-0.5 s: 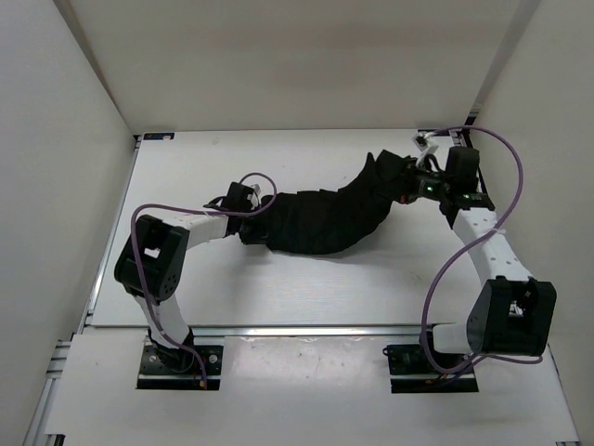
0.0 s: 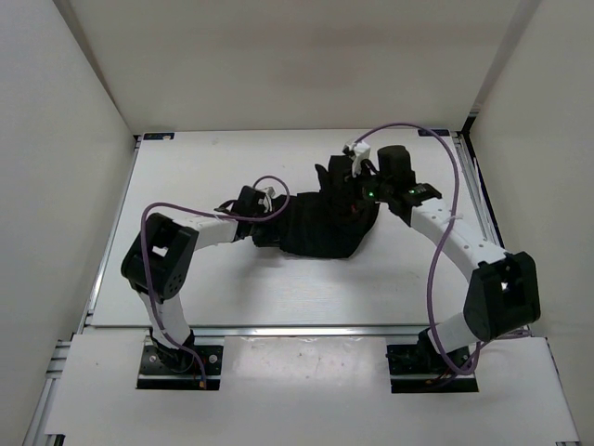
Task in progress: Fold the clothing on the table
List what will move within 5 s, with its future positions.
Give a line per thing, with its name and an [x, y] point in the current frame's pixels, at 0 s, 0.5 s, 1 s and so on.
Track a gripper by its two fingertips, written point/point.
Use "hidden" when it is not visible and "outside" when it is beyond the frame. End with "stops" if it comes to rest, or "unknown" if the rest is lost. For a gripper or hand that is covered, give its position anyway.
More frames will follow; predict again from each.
black garment: [321, 217] [312, 222] [304, 227] stops
robot's left gripper: [284, 244]/[284, 244] [282, 243]/[282, 243] [279, 249]/[279, 249] [249, 248]/[249, 248] [325, 217]/[325, 217] [312, 236]/[312, 236] [289, 262]/[289, 262] [290, 191]/[290, 191] [294, 224]/[294, 224] [297, 183]/[297, 183] [307, 215]/[307, 215]
robot's right gripper: [333, 199]/[333, 199] [301, 211]/[301, 211] [294, 232]/[294, 232] [282, 217]/[295, 201] [336, 213]/[336, 213] [321, 231]/[321, 231] [324, 236]/[324, 236] [330, 200]/[330, 200] [325, 222]/[325, 222] [320, 199]/[320, 199] [324, 204]/[324, 204]

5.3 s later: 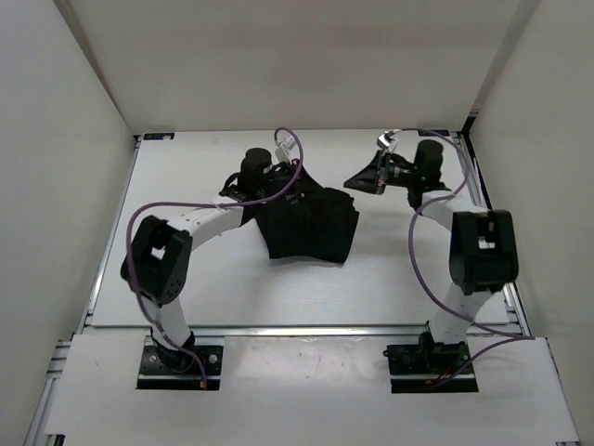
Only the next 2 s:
robot's left gripper: [329, 195]/[329, 195] [313, 226]/[313, 226] [294, 219]/[294, 219] [272, 222]/[283, 218] [212, 222]/[237, 207]
robot's right gripper: [344, 183]/[344, 183] [379, 196]/[379, 196] [373, 194]/[373, 194] [383, 174]/[383, 175] [387, 189]/[389, 193]

